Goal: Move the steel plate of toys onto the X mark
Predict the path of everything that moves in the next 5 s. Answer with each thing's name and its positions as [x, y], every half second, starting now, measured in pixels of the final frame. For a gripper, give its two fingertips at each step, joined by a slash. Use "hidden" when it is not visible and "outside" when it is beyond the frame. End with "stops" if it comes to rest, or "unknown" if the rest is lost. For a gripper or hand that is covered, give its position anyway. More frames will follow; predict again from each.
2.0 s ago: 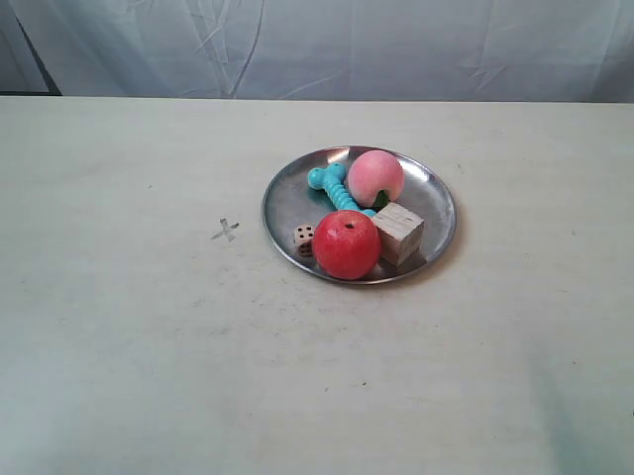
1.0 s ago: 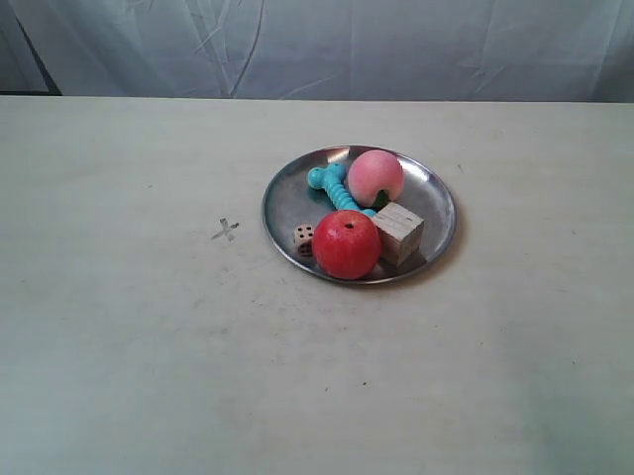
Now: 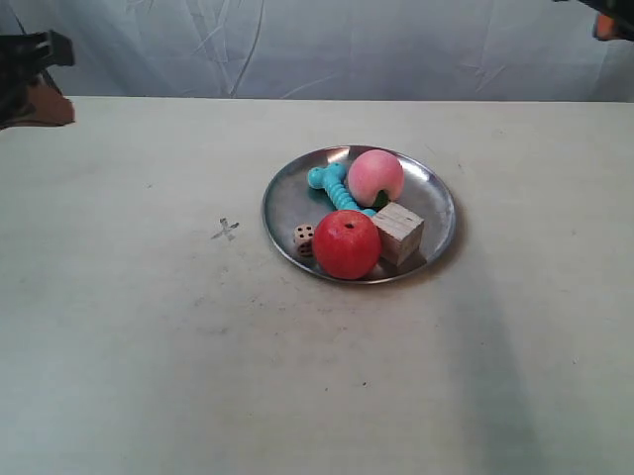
round steel plate: [360, 215] [360, 215] [360, 215] [360, 215] [360, 215] [360, 215] [360, 215] [356, 213] [360, 215] [369, 220] [375, 228]
red toy apple: [346, 244] [346, 244] [346, 244] [346, 244] [346, 244] [346, 244] [346, 244] [338, 238] [338, 242] [353, 248] [359, 255]
pink toy peach: [375, 178] [375, 178] [375, 178] [375, 178] [375, 178] [375, 178] [375, 178] [373, 178] [375, 180] [384, 184] [389, 188]
turquoise toy bone: [342, 197] [342, 197] [342, 197] [342, 197] [342, 197] [342, 197] [342, 197] [339, 195] [341, 194] [350, 199] [353, 206]
wooden cube: [397, 234] [397, 234] [397, 234] [397, 234] [397, 234] [397, 234] [397, 234] [391, 232] [389, 234] [402, 237] [410, 244]
robot's left gripper: [70, 113]/[70, 113] [192, 191]/[226, 166] [257, 216]/[293, 195] [249, 230]/[286, 210] [247, 229]/[284, 208] [264, 239]/[301, 218] [266, 238]/[303, 218] [275, 233]/[301, 220] [282, 229]/[292, 225] [291, 239]/[301, 235] [292, 254]/[302, 251]
robot's right gripper: [594, 31]/[594, 31] [460, 124]/[496, 121] [473, 151]/[507, 158] [457, 148]/[485, 159] [442, 157]/[467, 168] [426, 167]/[451, 178] [403, 173]/[427, 184] [416, 190]/[424, 193] [418, 190]/[425, 193] [427, 194]/[435, 196] [431, 198]/[440, 200]

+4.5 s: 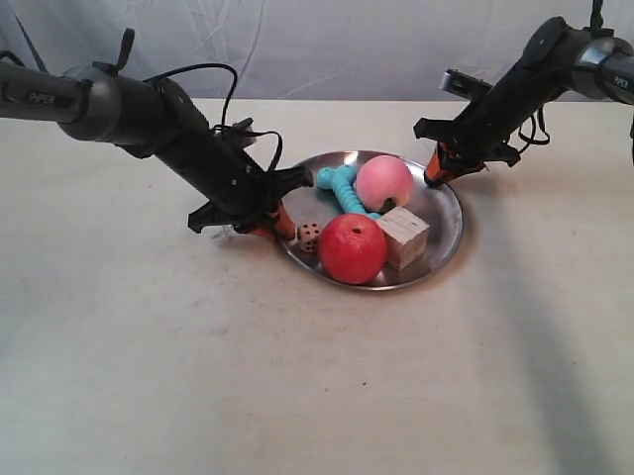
round steel plate: [369, 220] [375, 228] [380, 235] [381, 241] [380, 244] [380, 246] [382, 247] [386, 250] [387, 257] [384, 262] [380, 265]
red toy apple: [353, 248] [359, 255] [364, 264] [363, 274] [361, 280] [357, 282] [355, 282] [355, 283] [352, 288] [346, 293] [341, 297]
pink toy peach: [384, 184] [389, 188] [394, 195] [400, 205] [402, 209] [403, 211] [405, 212] [411, 216] [414, 223] [412, 230] [410, 233]
turquoise toy bone: [350, 199] [353, 206] [358, 213] [362, 217] [362, 219] [363, 221] [365, 222] [370, 224] [372, 230] [370, 234] [367, 236]
wooden cube: [402, 237] [410, 244] [415, 254] [417, 265] [416, 271] [413, 274] [411, 276] [413, 279] [412, 287] [408, 293] [403, 297]
small wooden die: [309, 237] [314, 244] [317, 250] [318, 256] [316, 259] [314, 259] [314, 258] [317, 258] [316, 261] [312, 264] [307, 266]
robot's left gripper: [291, 239]/[301, 235] [292, 254]/[302, 251] [287, 249]/[298, 247] [287, 256]/[298, 253] [287, 250]/[297, 248] [284, 260]/[294, 259] [280, 257]/[290, 256] [285, 254]/[293, 253] [286, 254]/[293, 253] [280, 259]/[287, 258] [280, 258]/[287, 257]
robot's right gripper: [427, 194]/[435, 196] [431, 198]/[440, 200] [437, 203]/[447, 205] [442, 205]/[451, 207] [449, 198]/[457, 199] [452, 214]/[460, 214] [447, 212]/[468, 213] [468, 223]/[491, 227] [474, 227]/[497, 231] [501, 224]/[533, 230] [488, 278]/[520, 289]

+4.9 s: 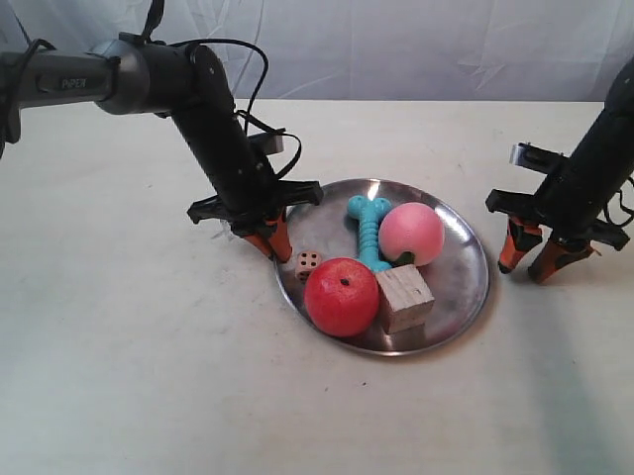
round steel plate: [381, 266] [376, 261] [371, 256] [368, 252] [370, 255] [371, 257] [365, 258] [359, 256] [338, 240] [279, 236] [248, 246]
red toy apple: [342, 297] [338, 295] [335, 293] [333, 292] [336, 295] [340, 298] [332, 301] [323, 301] [301, 288] [241, 285] [214, 282]
pink toy peach: [411, 235] [405, 229] [400, 223] [395, 219] [396, 219] [397, 219] [393, 223] [388, 224] [372, 213] [329, 221] [311, 225]
turquoise toy bone: [369, 237] [363, 232] [358, 227] [354, 223] [355, 226] [356, 230] [351, 230] [346, 227] [327, 213] [271, 213] [240, 223]
wooden cube: [404, 298] [400, 293] [396, 289] [393, 285] [396, 287] [399, 288] [393, 292] [385, 292] [362, 280] [303, 280] [275, 275]
small wooden die: [308, 266] [304, 264] [300, 262] [297, 261] [299, 266] [301, 271] [295, 271] [287, 268] [266, 254] [210, 256] [181, 267]
robot's left gripper: [280, 258]/[287, 257] [281, 258]/[288, 257] [267, 265]/[275, 265] [268, 245]/[276, 245] [269, 243]/[277, 243] [268, 268]/[277, 267] [266, 265]/[275, 265] [249, 259]/[258, 258] [243, 246]/[250, 245] [172, 239]/[179, 239] [145, 265]/[155, 264]
robot's right gripper: [499, 274]/[533, 284] [459, 286]/[488, 299] [460, 292]/[466, 294] [461, 252]/[466, 253] [465, 245]/[469, 246] [468, 263]/[472, 264] [470, 268]/[475, 270] [462, 267]/[466, 268] [453, 255]/[457, 257] [374, 250]/[378, 251] [345, 242]/[348, 244]

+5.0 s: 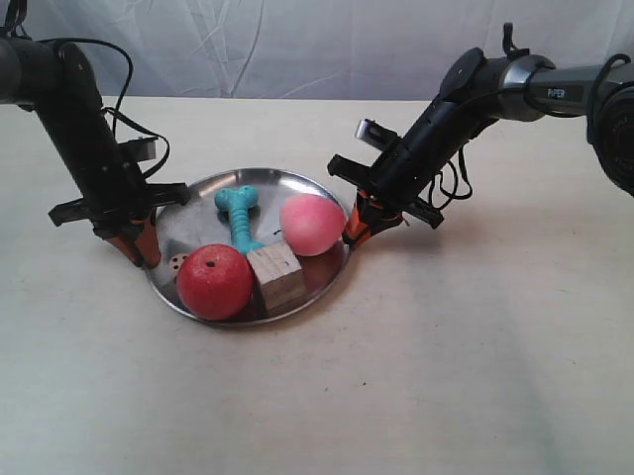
red toy apple: [214, 282] [206, 275] [199, 273] stops
pink toy peach: [311, 225] [307, 197] [308, 204] stops
wooden cube: [275, 275] [267, 276] [261, 276] stops
robot's left gripper: [145, 265]/[155, 264] [145, 250]/[154, 249] [124, 247]/[151, 244] [85, 208]/[125, 203] [23, 76]/[24, 76] outside stops
robot's right gripper: [345, 242]/[348, 244] [337, 240]/[354, 248] [333, 238]/[355, 248] [372, 207]/[395, 214] [443, 63]/[443, 63] [513, 101]/[513, 101] [522, 221]/[523, 221] outside outside outside outside

